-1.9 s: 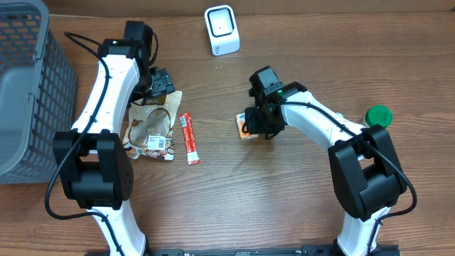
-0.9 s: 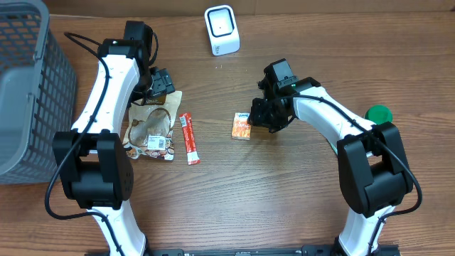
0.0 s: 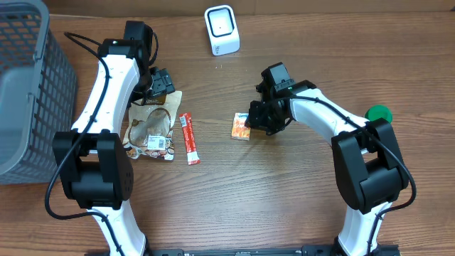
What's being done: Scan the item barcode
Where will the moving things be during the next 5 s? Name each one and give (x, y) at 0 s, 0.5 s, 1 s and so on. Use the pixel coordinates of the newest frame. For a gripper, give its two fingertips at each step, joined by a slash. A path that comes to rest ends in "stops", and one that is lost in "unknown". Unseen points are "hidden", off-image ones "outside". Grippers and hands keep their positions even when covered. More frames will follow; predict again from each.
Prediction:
small orange packet: (242, 126) (242, 127) (243, 124) (246, 97) (249, 65) hidden hidden (224, 13) (227, 19) (229, 22) hidden
robot's right gripper: (247, 125)/(254, 127) (247, 127)/(251, 128) (249, 128)/(249, 128) (251, 99)/(251, 99) (265, 39)/(265, 39) (249, 2)/(249, 2) (224, 13)/(224, 13) (227, 17)/(227, 17) (226, 21)/(226, 21) (236, 24)/(236, 24) (256, 19)/(256, 19)

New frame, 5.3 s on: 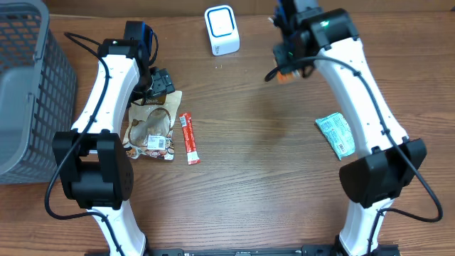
small orange packet: (287, 70) (319, 120) (332, 125) (338, 127) stops
red stick sachet: (189, 139) (189, 139) (189, 139) (189, 139) hidden hidden hidden (189, 139) (189, 139) (192, 138) (199, 136)
robot's right gripper: (293, 67)/(293, 67) (327, 117)/(327, 117) (343, 121)/(343, 121) (338, 119)/(349, 119) (295, 106)/(304, 108) (222, 123)/(231, 122) (180, 143)/(190, 140) (186, 150)/(196, 148) (189, 154)/(198, 151) (194, 156)/(202, 154) (204, 153)/(208, 152)

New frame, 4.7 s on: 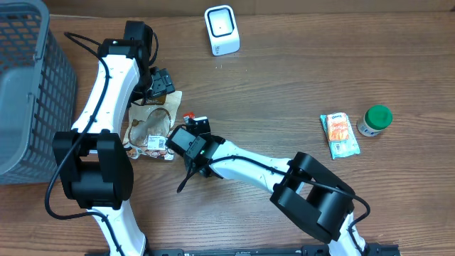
red stick sachet: (193, 138) (202, 134) (211, 131) (226, 103) (239, 63) (252, 23) (245, 16) (236, 26) (236, 31) (237, 36) (236, 37)
robot's right gripper: (199, 155)/(206, 153) (208, 152)/(208, 152) (213, 150)/(213, 150) (240, 114)/(240, 114) (258, 60)/(258, 60) (277, 12)/(277, 12) (256, 27)/(256, 27) (253, 36)/(253, 36) (253, 40)/(253, 40) (253, 43)/(253, 43) (255, 48)/(255, 48)

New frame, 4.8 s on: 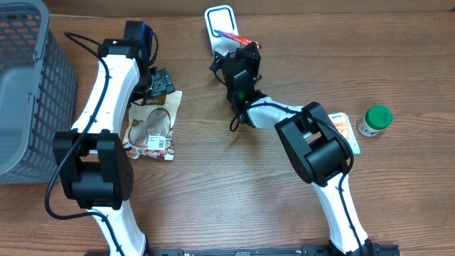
red stick sachet: (237, 38) (234, 35) (244, 48) (279, 103) (293, 125) (295, 128) stops
robot's right gripper: (254, 47)/(254, 47) (254, 49)/(254, 49) (263, 53)/(263, 53) (286, 125)/(286, 125) (298, 138)/(308, 137) (260, 115)/(274, 116) (198, 112)/(212, 113) (149, 126)/(166, 121) (159, 128)/(179, 125) (208, 121)/(233, 124) (207, 118)/(234, 121)

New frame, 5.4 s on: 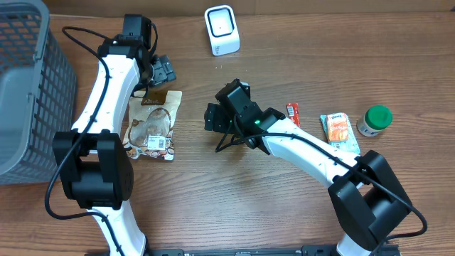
beige and brown snack pouch: (151, 126) (151, 126) (151, 126) (156, 124) (179, 123) (193, 122) (193, 119) (191, 120) (186, 122) (182, 118) (183, 115)
robot's left gripper: (137, 90)/(168, 78) (136, 98)/(138, 98) (117, 121)/(122, 120) (141, 132)/(142, 132) (181, 128)/(183, 128) (179, 104)/(179, 104) (165, 107)/(165, 107) (172, 106)/(172, 106) (172, 106)/(173, 106) (160, 96)/(162, 96) (151, 107)/(151, 107)
robot's right gripper: (207, 117)/(234, 120) (207, 116)/(234, 119) (207, 116)/(234, 119) (207, 115)/(234, 119) (213, 116)/(241, 120) (233, 105)/(256, 109) (223, 103)/(241, 102) (217, 117)/(234, 116) (214, 147)/(227, 146) (201, 169)/(218, 167) (226, 120)/(245, 122)

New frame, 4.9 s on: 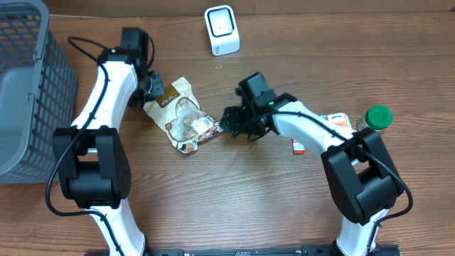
beige and brown snack pouch: (181, 115) (189, 115) (198, 116) (211, 125) (220, 132) (221, 132) (215, 139) (204, 149) stops
robot's left gripper: (151, 98)/(151, 98) (154, 118)/(154, 118) (175, 101)/(175, 101) (202, 110)/(202, 110) (214, 123)/(214, 123) (218, 134)/(218, 134) (216, 142)/(216, 142) (201, 150)/(201, 150) (184, 143)/(185, 143) (168, 164)/(168, 164) (172, 169)/(172, 169)
robot's right gripper: (221, 126)/(240, 128) (228, 109)/(249, 112) (230, 114)/(251, 117) (229, 122)/(249, 124) (235, 111)/(261, 110) (238, 108)/(265, 107) (239, 113)/(266, 112) (237, 127)/(263, 127) (235, 127)/(261, 127) (212, 124)/(237, 119) (211, 129)/(238, 123)

